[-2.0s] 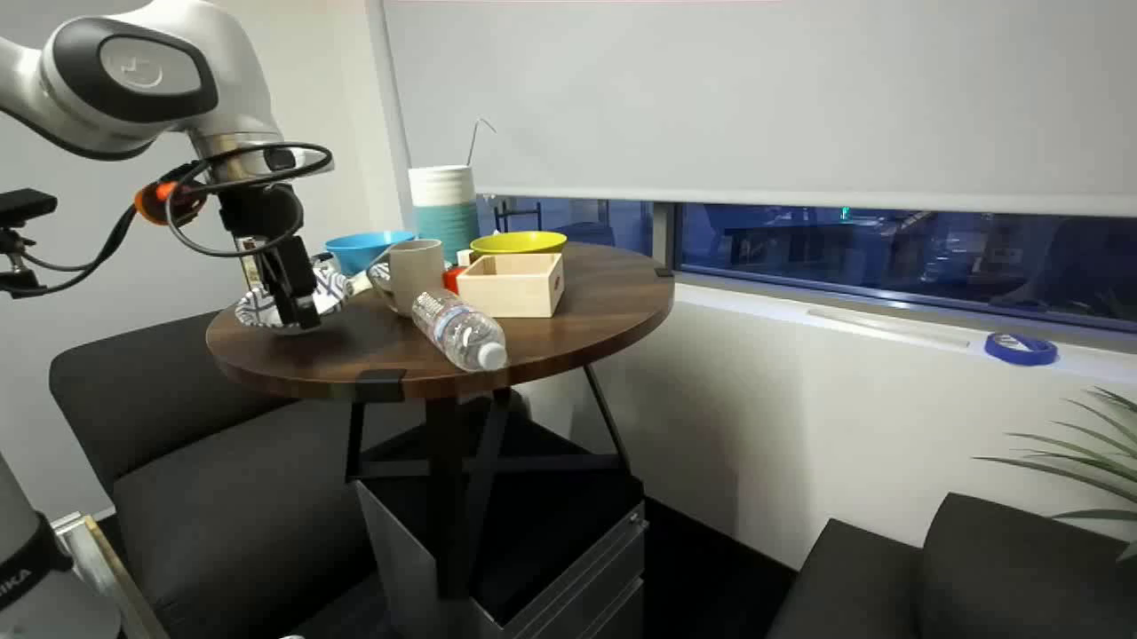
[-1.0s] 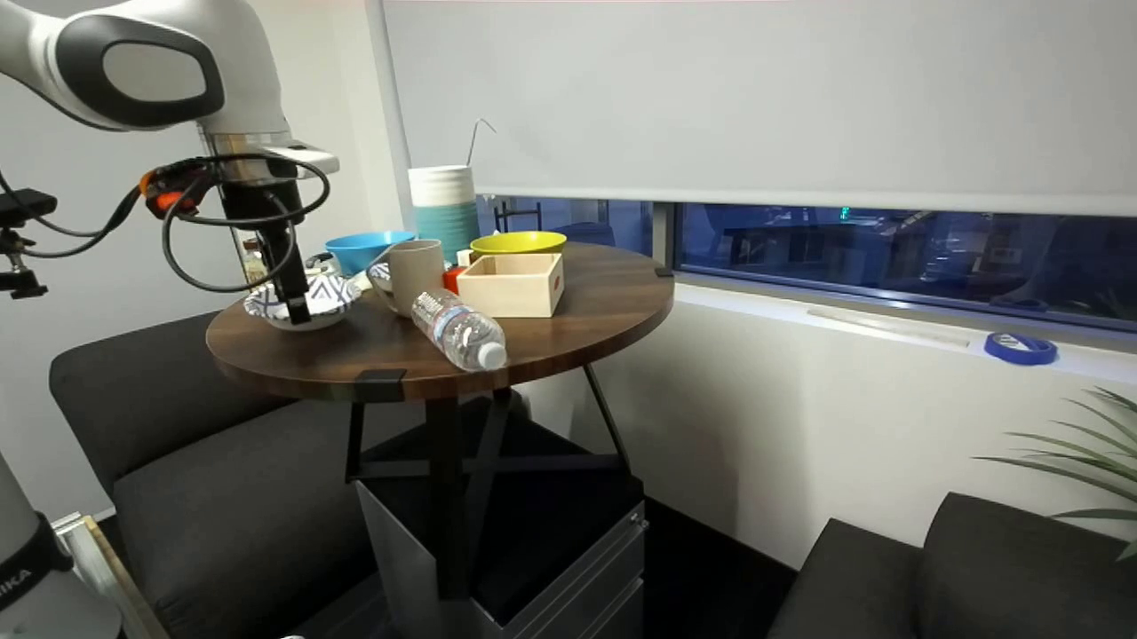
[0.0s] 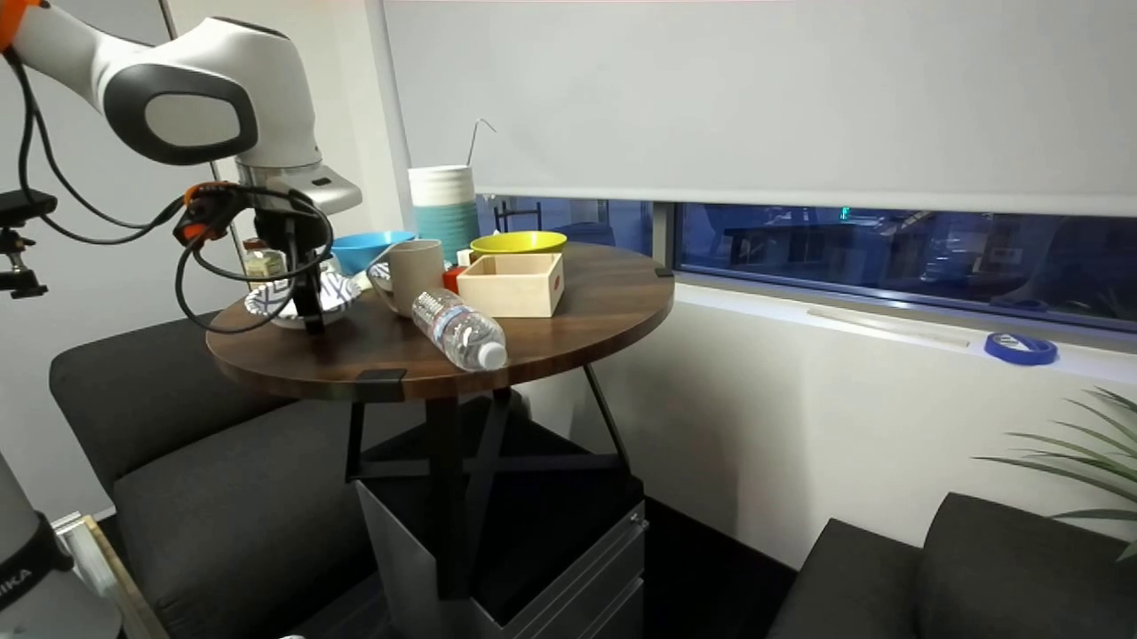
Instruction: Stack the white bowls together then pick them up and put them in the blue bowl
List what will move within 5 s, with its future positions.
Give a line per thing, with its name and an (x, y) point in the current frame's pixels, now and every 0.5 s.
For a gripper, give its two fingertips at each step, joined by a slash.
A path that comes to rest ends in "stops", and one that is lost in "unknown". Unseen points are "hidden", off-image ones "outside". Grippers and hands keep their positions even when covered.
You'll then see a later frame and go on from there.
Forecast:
white patterned bowl: (302, 305) (315, 296) (325, 279) (334, 256) (353, 246) (374, 249) (391, 256) (398, 263) stops
gripper: (317, 333)/(317, 318) (330, 311)/(330, 309) (335, 287)/(335, 285) (334, 269)/(333, 267) (351, 255)/(350, 253) (364, 257)/(365, 255) (381, 266)/(382, 264) (380, 272)/(387, 260) (373, 278)/(386, 257) (381, 268)/(384, 263) (383, 266)/(383, 265)

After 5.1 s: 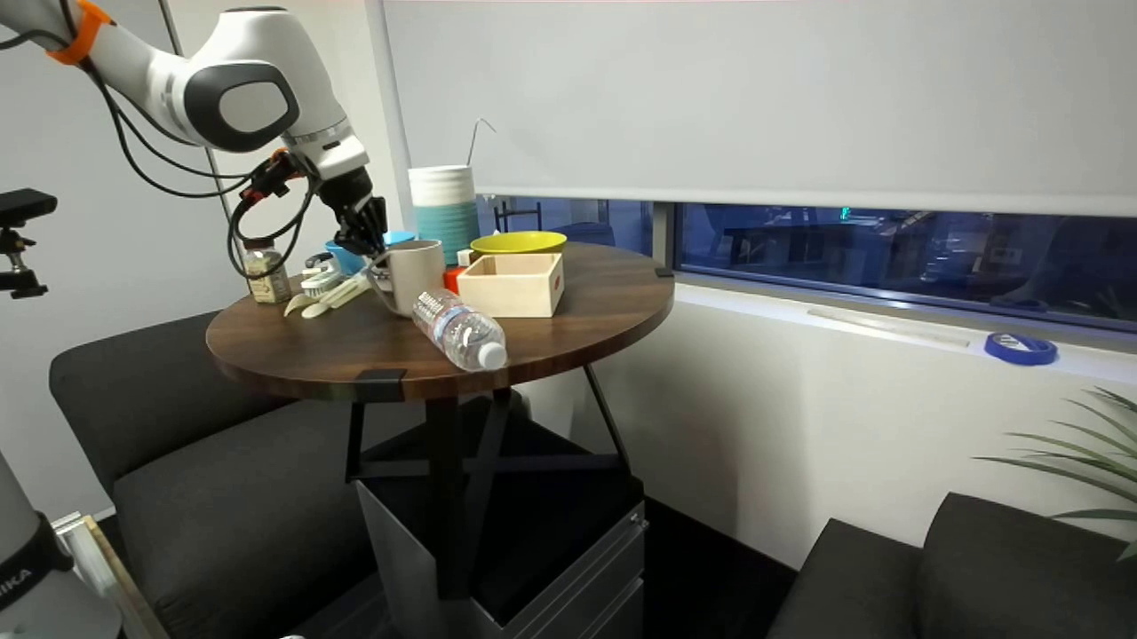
gripper: (383, 266)/(383, 265) (384, 269)/(385, 267) (379, 278)/(390, 260) (379, 283)/(391, 263) (391, 271)/(393, 267) (396, 263)/(397, 262) (390, 273)/(395, 262) (384, 277)/(398, 251) (384, 290)/(396, 269) (391, 285)/(394, 279) (397, 270)/(397, 269)

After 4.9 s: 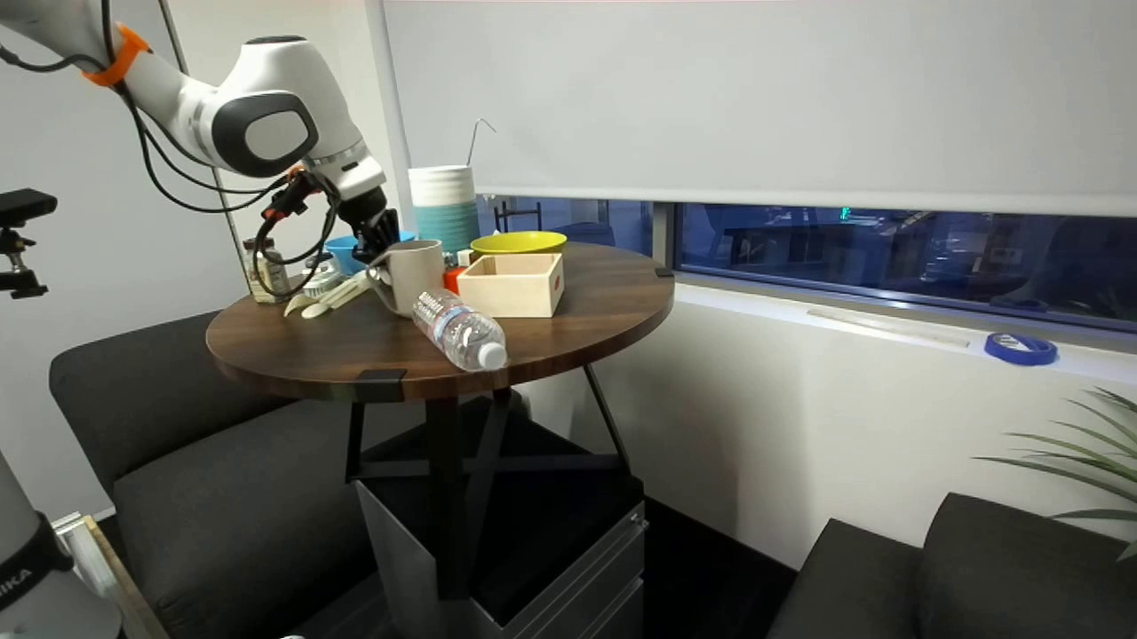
white patterned bowl: (407, 268) (400, 237) (371, 204) (368, 211) (365, 219) (364, 228) (369, 240) stops
white patterned bowl: (407, 273) (400, 243) (373, 209) (370, 217) (366, 224) (365, 233) (369, 245) stops
gripper: (396, 275)/(397, 274) (388, 244)/(389, 243) (363, 216)/(363, 214) (347, 222)/(347, 221) (364, 224)/(364, 223) (361, 236)/(361, 235) (365, 242)/(364, 231) (373, 225)/(366, 202) (368, 219)/(352, 195) (336, 212)/(306, 194) (306, 200)/(265, 184)

